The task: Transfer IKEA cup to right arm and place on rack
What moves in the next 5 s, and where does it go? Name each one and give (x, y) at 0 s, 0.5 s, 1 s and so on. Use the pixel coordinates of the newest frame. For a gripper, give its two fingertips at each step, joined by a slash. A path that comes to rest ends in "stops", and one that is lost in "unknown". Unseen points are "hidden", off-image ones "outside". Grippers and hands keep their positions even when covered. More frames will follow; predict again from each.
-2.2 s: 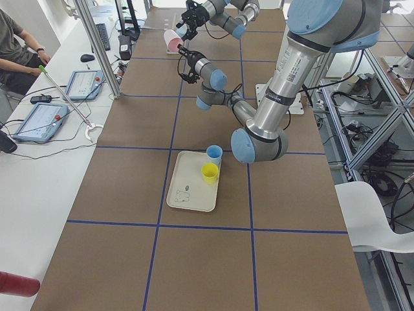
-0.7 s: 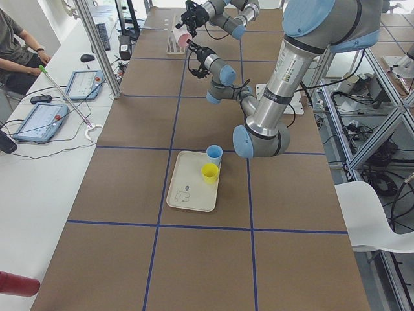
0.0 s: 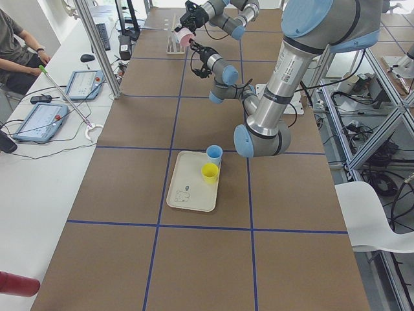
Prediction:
pink cup: (185, 37) (174, 28) (162, 19) (151, 10) (150, 6) (154, 6) (158, 10) (161, 13) (164, 16) stops
robot's left gripper: (191, 41)/(190, 40) (197, 42)/(187, 38) (198, 41)/(187, 34) (189, 51)/(181, 38) (178, 69)/(173, 51) (171, 91)/(169, 71) (171, 101)/(170, 81) stops
robot's right gripper: (175, 32)/(178, 41) (174, 31)/(177, 41) (162, 19)/(165, 29) (142, 5)/(146, 12) (140, 3)/(144, 3) (147, 3)/outside (151, 8)/(153, 3) (157, 15)/(159, 9) (159, 19)/(161, 13) stops

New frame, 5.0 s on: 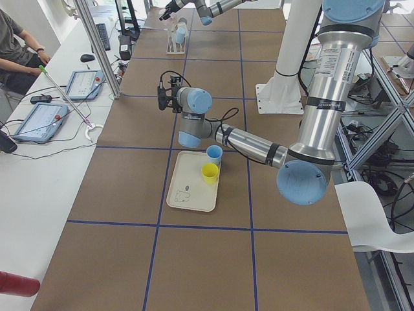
pink cup: (166, 18) (166, 23) stops
yellow cup: (210, 173) (210, 173) (210, 173) (210, 173) (210, 173) (210, 173) (210, 173) (210, 173) (210, 173) (210, 173) (201, 162)
robot's left gripper: (171, 103)/(170, 83) (171, 103)/(170, 83) (170, 104)/(169, 83) (162, 124)/(165, 104) (170, 159)/(176, 140) (180, 180)/(188, 162) (189, 184)/(198, 169) (197, 183)/(206, 168) (200, 183)/(208, 170) (203, 181)/(207, 176) (204, 175)/(205, 174)
robot's right gripper: (160, 20)/(162, 14) (160, 19)/(163, 12) (158, 16)/(161, 9) (157, 12)/(160, 7) (157, 9)/(161, 10) (159, 6)/(164, 11) (161, 7)/(166, 13) stops

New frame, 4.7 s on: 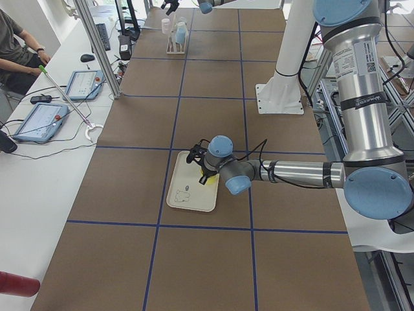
yellow cup: (210, 173) (195, 155) (181, 137) (167, 118) (163, 88) (164, 67) (165, 49) (170, 43) (174, 40) (176, 38) (179, 36)
robot's left gripper: (205, 178)/(205, 178) (199, 168)/(199, 168) (183, 151)/(183, 151) (168, 124)/(168, 124) (167, 95)/(167, 94) (167, 72)/(166, 71) (171, 54)/(170, 53) (177, 47)/(177, 46) (178, 43)/(178, 43) (182, 42)/(182, 42) (184, 40)/(184, 40)
robot's right gripper: (162, 9)/(167, 15) (162, 9)/(167, 15) (162, 10)/(167, 16) (163, 13)/(168, 19) (166, 18)/(170, 25) (170, 23)/(174, 33) (171, 20)/(176, 33) (175, 23)/(179, 37) stops

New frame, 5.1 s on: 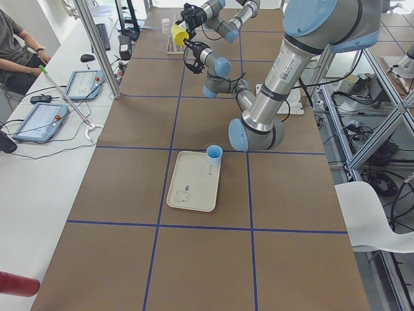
yellow cup: (180, 35) (181, 34) (178, 32) (175, 30) (163, 23) (154, 16) (156, 12) (159, 9) (160, 11) (162, 13) (163, 15)
robot's left gripper: (185, 40)/(184, 40) (186, 40)/(185, 40) (190, 45)/(182, 38) (192, 46)/(182, 38) (191, 46)/(182, 37) (190, 49)/(182, 37) (189, 55)/(182, 42) (192, 65)/(187, 50) (193, 69)/(188, 53) (193, 71)/(188, 55) (193, 72)/(188, 57)
robot's right gripper: (176, 25)/(180, 40) (176, 27)/(179, 39) (176, 27)/(178, 38) (172, 24)/(175, 35) (154, 11)/(157, 22) (146, 11)/(150, 16) (148, 8)/(152, 6) (156, 9)/(159, 4) (156, 15)/(159, 10) stops

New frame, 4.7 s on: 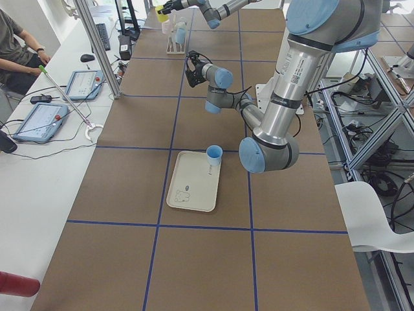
yellow cup: (162, 14) (164, 16) (165, 18) (166, 20) (167, 21) (167, 24) (167, 30) stops
robot's left gripper: (193, 71)/(188, 56) (193, 73)/(188, 58) (193, 74)/(188, 59) (193, 75)/(189, 60) (194, 76)/(189, 60) (194, 76)/(189, 60) (194, 75)/(189, 60) (194, 74)/(189, 58) (188, 80)/(184, 63) (187, 103)/(187, 85) (197, 133)/(201, 115)
robot's right gripper: (158, 13)/(161, 8) (159, 14)/(162, 9) (161, 17)/(163, 12) (162, 19)/(165, 14) (163, 21)/(166, 16) (164, 21)/(166, 16) (165, 21)/(168, 15) (165, 20)/(167, 14) (163, 10)/(165, 6) (170, 5)/(172, 2) (174, 6)/(176, 7)

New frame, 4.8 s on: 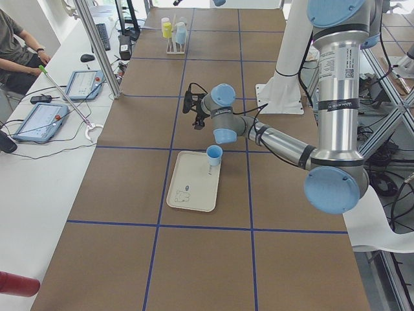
blue cup: (214, 155) (214, 155) (214, 155) (214, 155) (214, 155) (214, 155) (209, 151) (196, 143) (183, 129) (169, 104) (160, 81)
robot's left gripper: (194, 125)/(197, 107) (200, 145)/(205, 129) (202, 155)/(209, 140) (208, 161)/(215, 147) (208, 163)/(215, 151) (209, 162)/(213, 156) (210, 158)/(210, 158) (198, 151)/(199, 151) (180, 134)/(180, 133) (167, 107)/(167, 106) (165, 87)/(165, 87)
robot's right gripper: (174, 6)/(176, 6) (174, 6)/(177, 7) (175, 6)/(177, 8) (175, 6)/(177, 8) (175, 6)/(177, 8) (175, 7)/(177, 9) (175, 7)/(177, 9) (174, 7)/(177, 9) (174, 8)/(176, 11) (171, 8)/(175, 14) (169, 7)/(174, 14)

